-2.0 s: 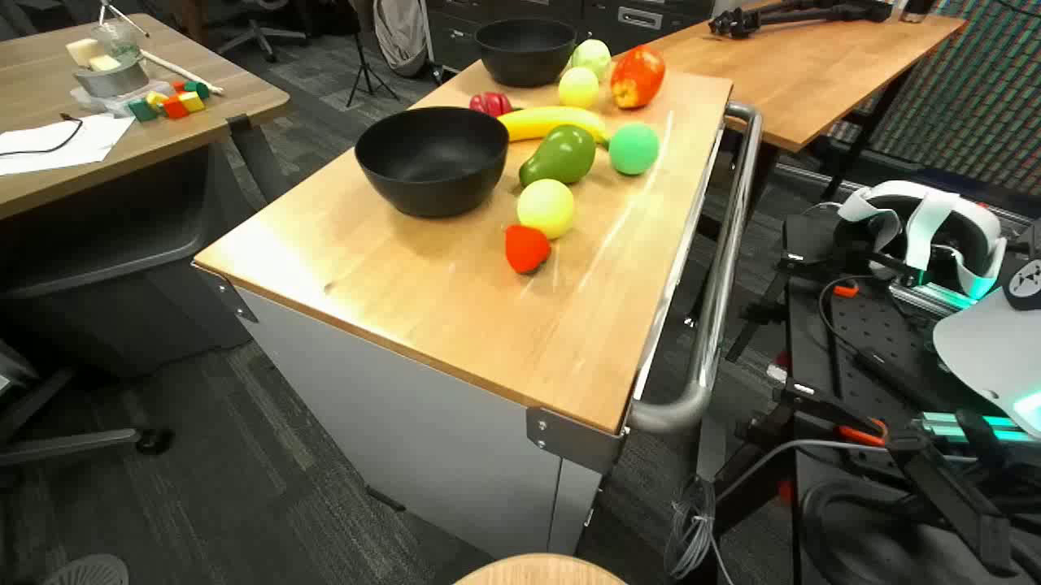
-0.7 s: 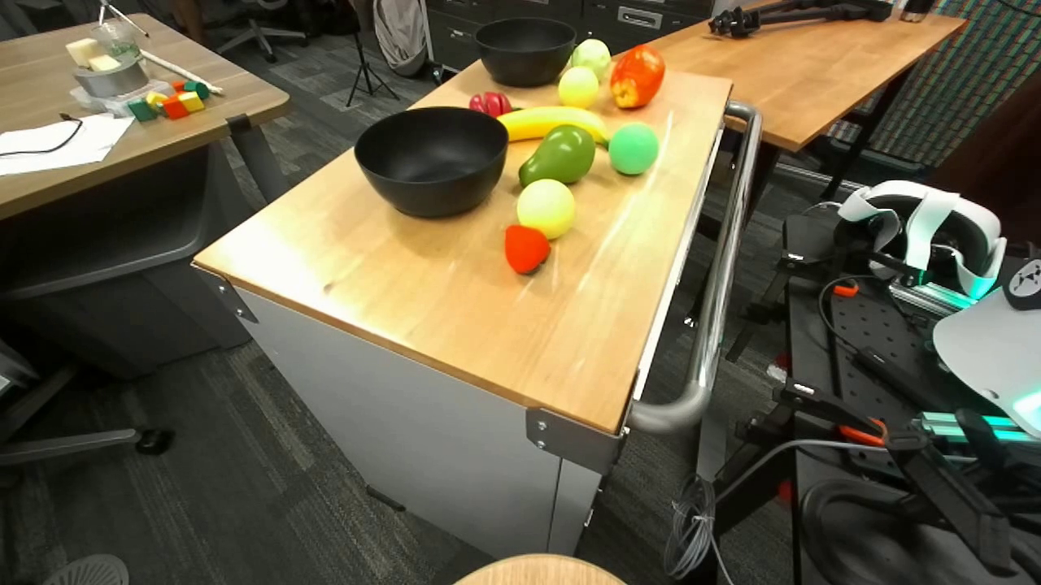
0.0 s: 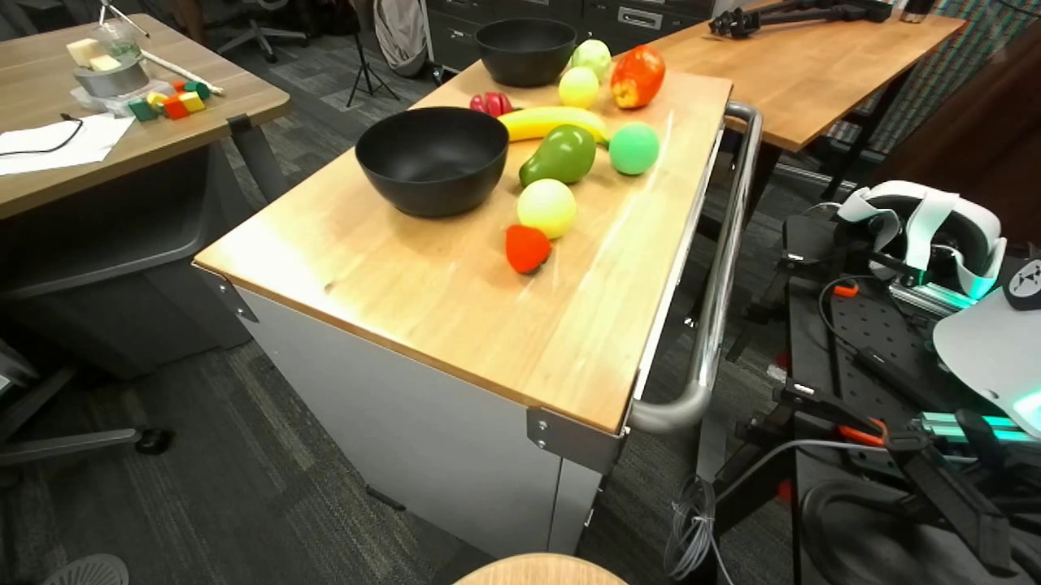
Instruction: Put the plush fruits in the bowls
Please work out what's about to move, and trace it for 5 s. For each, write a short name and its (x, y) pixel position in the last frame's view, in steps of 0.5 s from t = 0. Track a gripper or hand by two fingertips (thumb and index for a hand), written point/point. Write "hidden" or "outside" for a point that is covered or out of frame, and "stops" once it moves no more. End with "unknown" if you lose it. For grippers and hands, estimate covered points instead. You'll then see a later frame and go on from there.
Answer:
green avocado: (560, 158) (560, 158) (560, 158) (560, 158) (560, 158) (560, 158) (560, 158) (560, 158) (566, 159) (570, 64) (536, 74)
gripper: outside outside outside (591, 14)/(611, 46) (594, 53)/(614, 85) (574, 91)/(581, 121) (569, 117)/(570, 149) (573, 140)/(571, 171) (574, 149)/(573, 174) (594, 60)/(608, 83) (525, 35)/(531, 67)

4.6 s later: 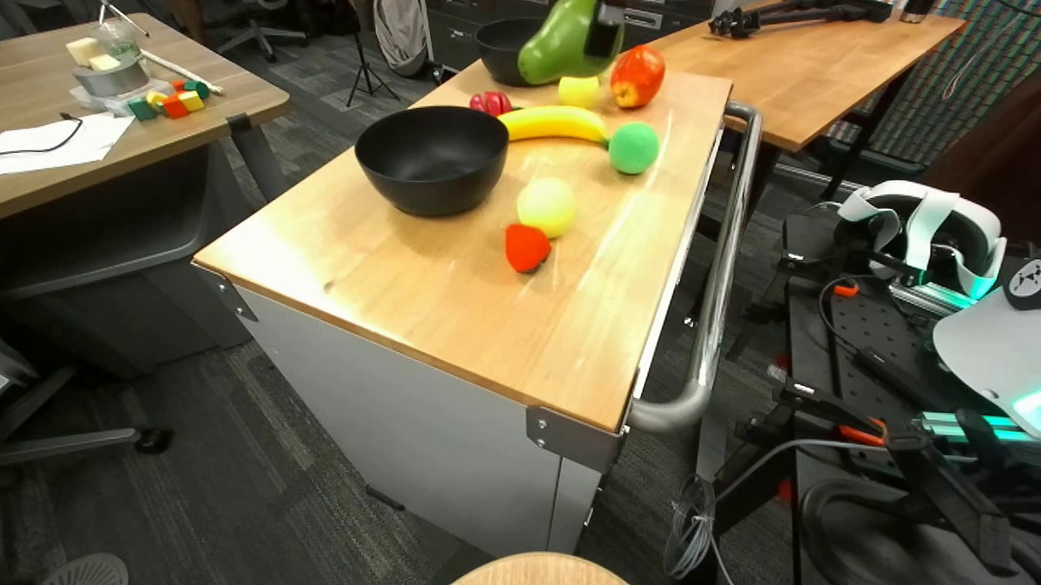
green avocado: (571, 42) (527, 82) (484, 121) (447, 153) (435, 156) (425, 159) stops
yellow lemon: (547, 208) (547, 208) (547, 208) (547, 208) (547, 208) (547, 208) (547, 208) (547, 208) (544, 205) (534, 192) (491, 89)
gripper: (581, 32)/(594, 57) (518, 50)/(522, 83) (476, 73)/(478, 107) (469, 62)/(472, 106) (516, 24)/(526, 64) (537, 38)/(555, 71) (562, 116)/(579, 147) (560, 160)/(577, 194) (544, 192)/(560, 228) (534, 199)/(547, 225) (486, 93)/(502, 128)

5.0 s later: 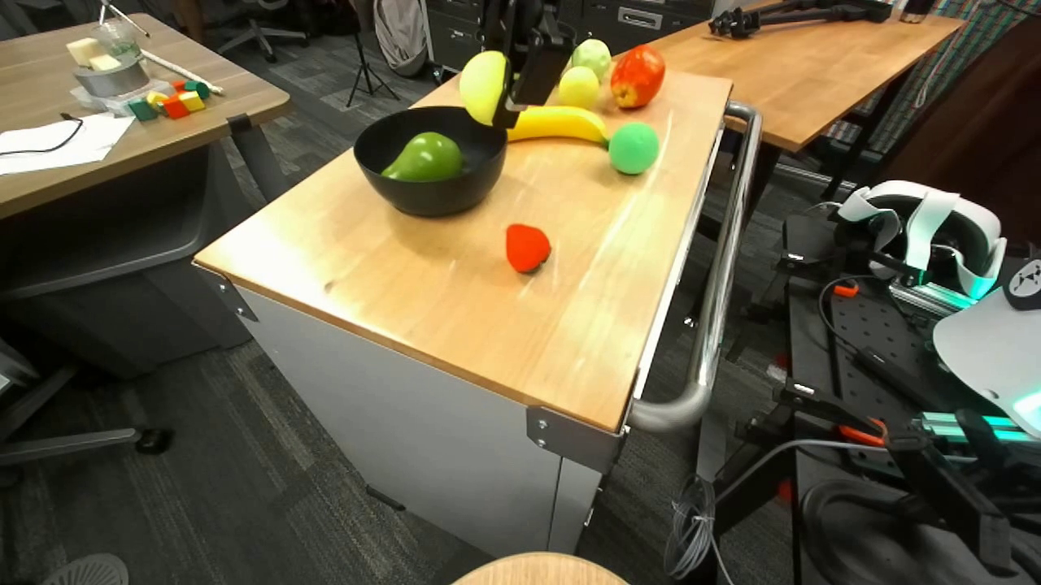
yellow lemon: (491, 89) (479, 131) (471, 156) stops
gripper: (486, 93)/(502, 128) (468, 113)/(483, 154) (447, 113)/(474, 172) (501, 154)/(539, 209) (500, 195)/(530, 248) (502, 248)/(524, 292) (466, 240)/(471, 253) (402, 52)/(401, 62) (463, 149)/(467, 176) (480, 201)/(494, 240) (515, 231)/(535, 273)

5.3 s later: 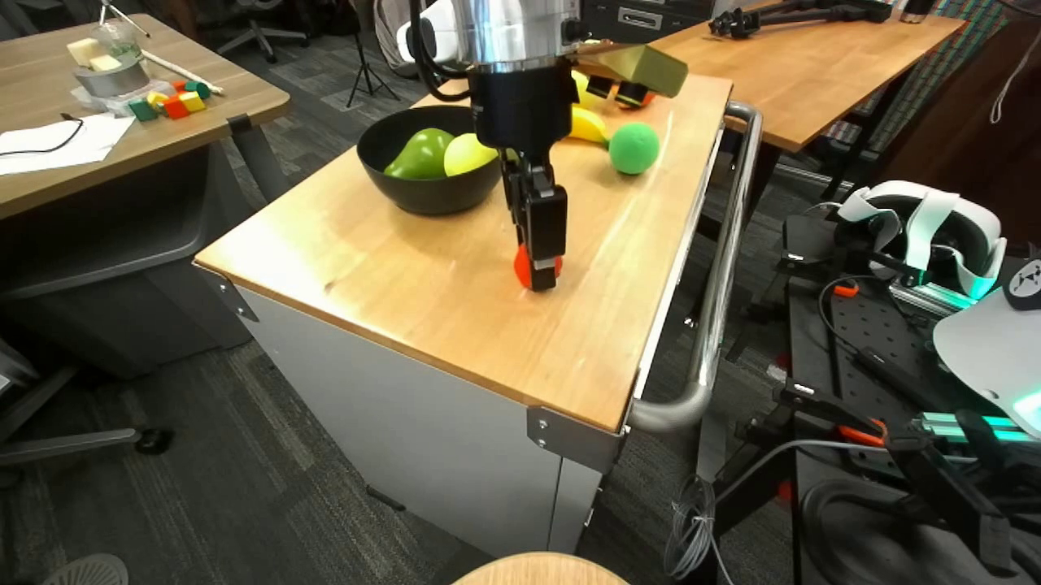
red plush strawberry: (538, 265) (473, 125) (423, 18) (454, 104) (455, 138) (455, 151) stops
operator's hand: outside outside (922, 6)/(904, 20) (930, 15)/(909, 29) outside outside (968, 3)/(953, 10) (946, 11)/(928, 24) (937, 32)/(912, 50) (934, 52)/(906, 72) (942, 64)/(914, 82)
gripper: (531, 259)/(545, 287) (479, 194)/(485, 214) (421, 12)/(415, 24) (461, 116)/(456, 134) (456, 83)/(449, 119) (491, 11)/(505, 40) (493, 19)/(524, 46) (494, 33)/(522, 60) (493, 36)/(509, 58) (488, 61)/(496, 82) (481, 89)/(485, 109)

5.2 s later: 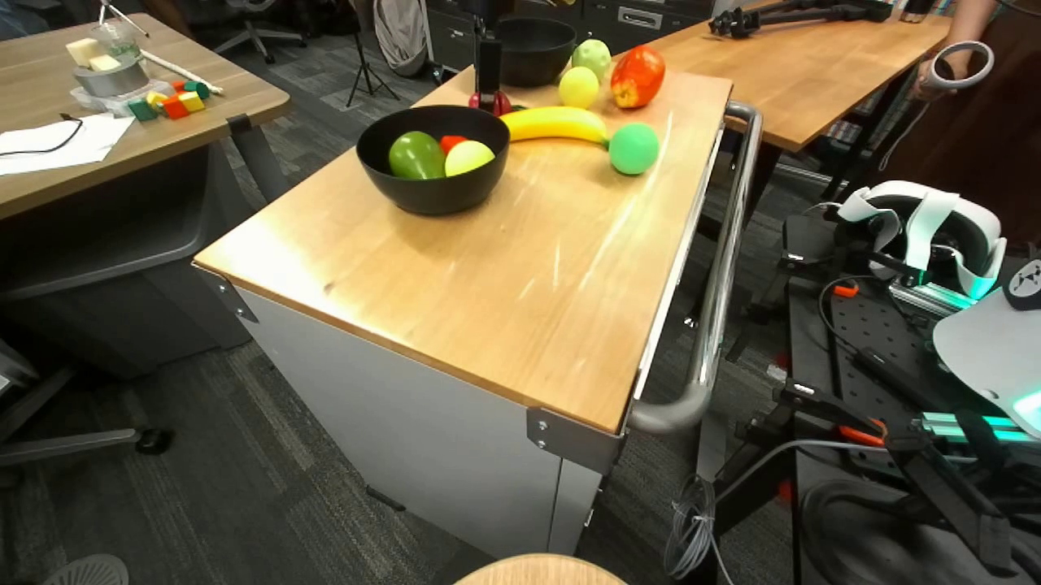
plush radish with green leaves: (494, 107) (492, 80) (486, 37) hidden (520, 34) (525, 49) stops
operator's hand: (947, 67)/(919, 84) (948, 36)/(919, 55) outside (937, 26)/(914, 39) (917, 42)/(895, 55) (911, 9)/(892, 17) outside outside outside outside outside
gripper: (482, 99)/(487, 120) (485, 108)/(488, 122) outside outside (511, 40)/(502, 50) (535, 27)/(515, 43) outside (561, 10)/(544, 16) (573, 64)/(557, 77) (579, 77)/(564, 98) (586, 72)/(571, 100)

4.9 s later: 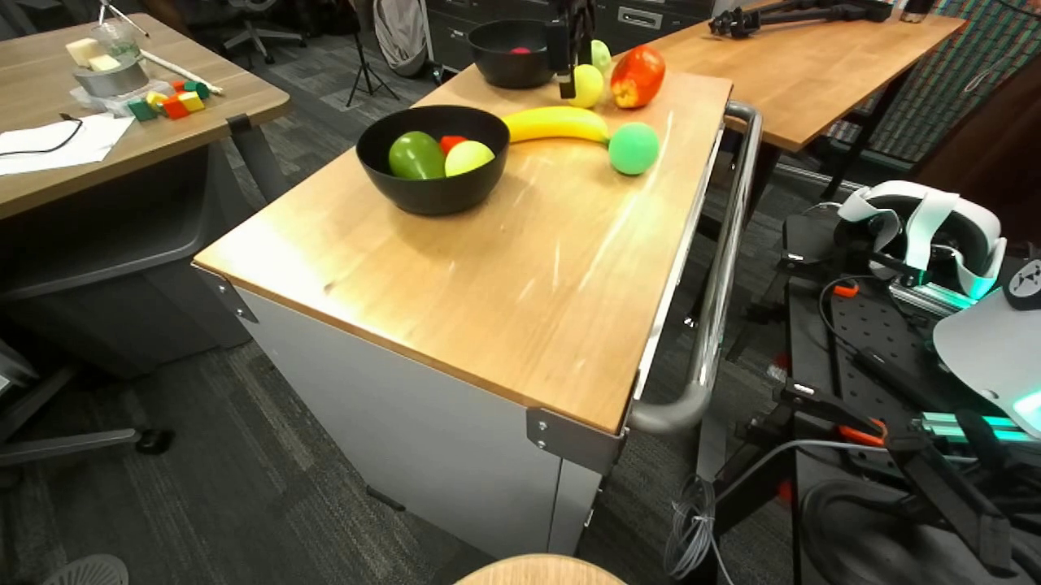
yellow lemon: (584, 86) (581, 86) (560, 44) hidden hidden hidden (496, 52) stops
gripper: (584, 72)/(570, 98) (591, 88)/(582, 108) (563, 24)/(551, 37) outside (539, 18)/(520, 33) outside (594, 24)/(571, 42) (599, 38)/(576, 56) (600, 50)/(577, 73) (591, 50)/(578, 65) outside

